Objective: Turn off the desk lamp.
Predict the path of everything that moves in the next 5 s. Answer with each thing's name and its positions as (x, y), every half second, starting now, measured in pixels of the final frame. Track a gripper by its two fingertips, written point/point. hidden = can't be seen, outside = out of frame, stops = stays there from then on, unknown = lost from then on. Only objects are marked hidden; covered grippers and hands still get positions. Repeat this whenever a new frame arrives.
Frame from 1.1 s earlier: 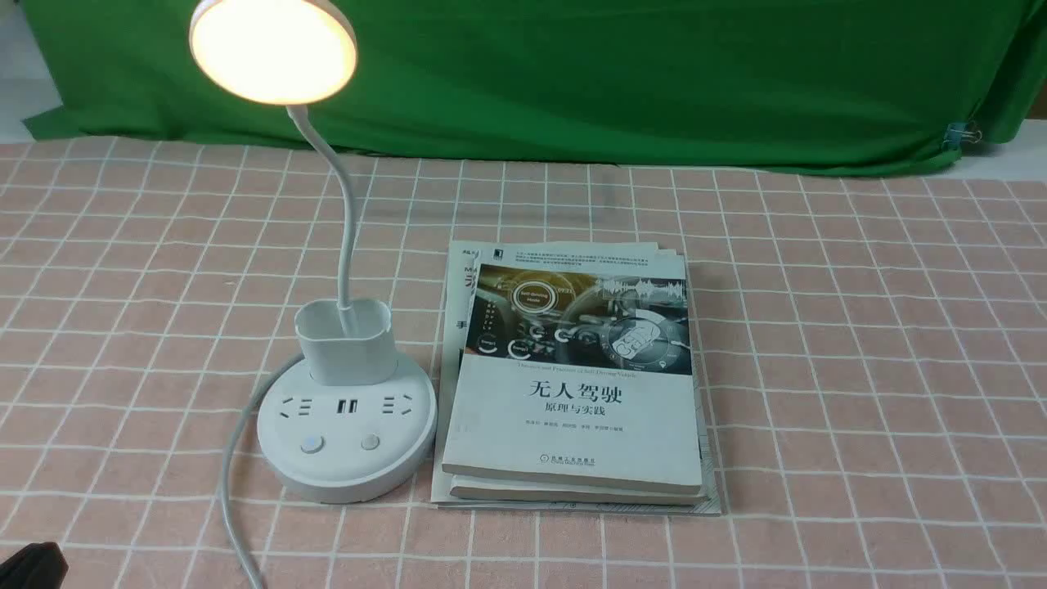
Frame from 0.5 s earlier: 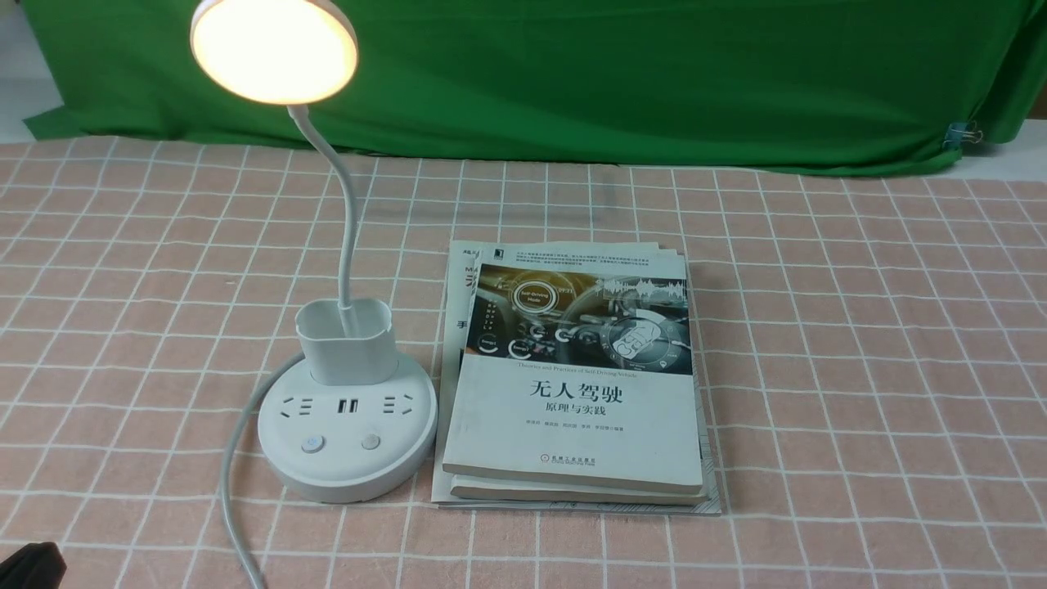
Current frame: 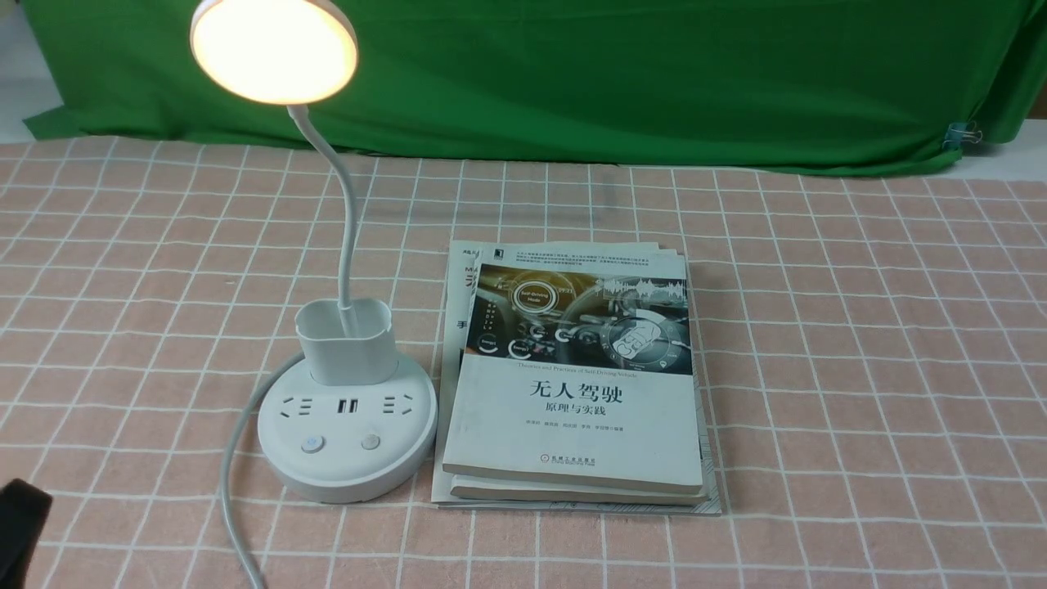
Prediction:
robot's left gripper: (24, 476)/(24, 476) (31, 429)/(31, 429) (235, 460)/(235, 460) (391, 435)/(391, 435) (388, 408)/(388, 408) (384, 415)/(384, 415) (379, 398)/(379, 398) (377, 395)/(377, 395) (382, 402)/(382, 402) (377, 404)/(377, 404) (312, 427)/(312, 427)

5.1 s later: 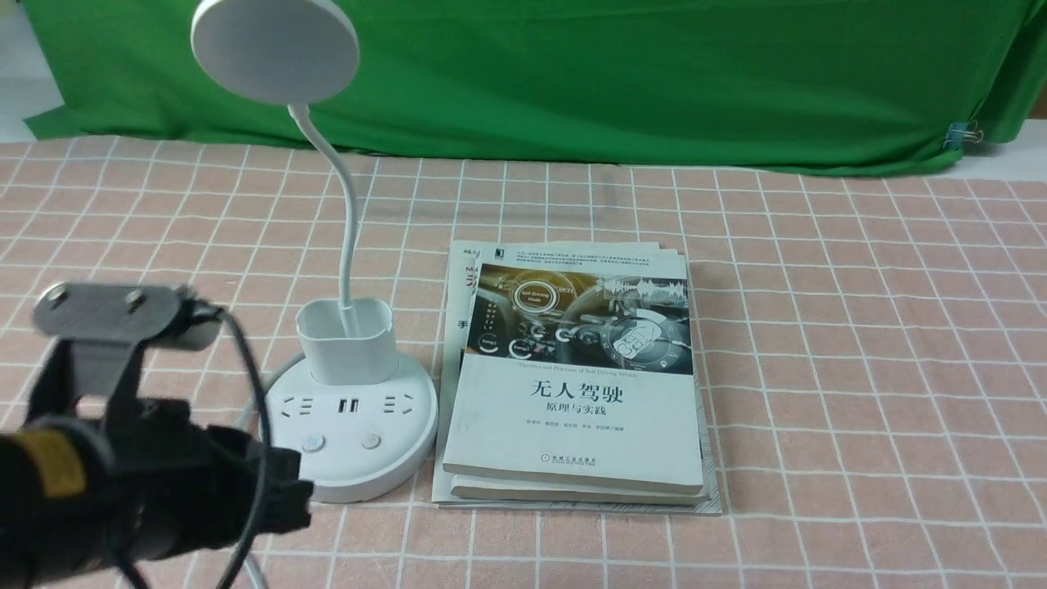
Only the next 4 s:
robot's left gripper: (299, 440)/(299, 440) (236, 500)/(236, 500) (168, 462)/(168, 462) (6, 498)/(6, 498) (50, 528)/(50, 528) stops

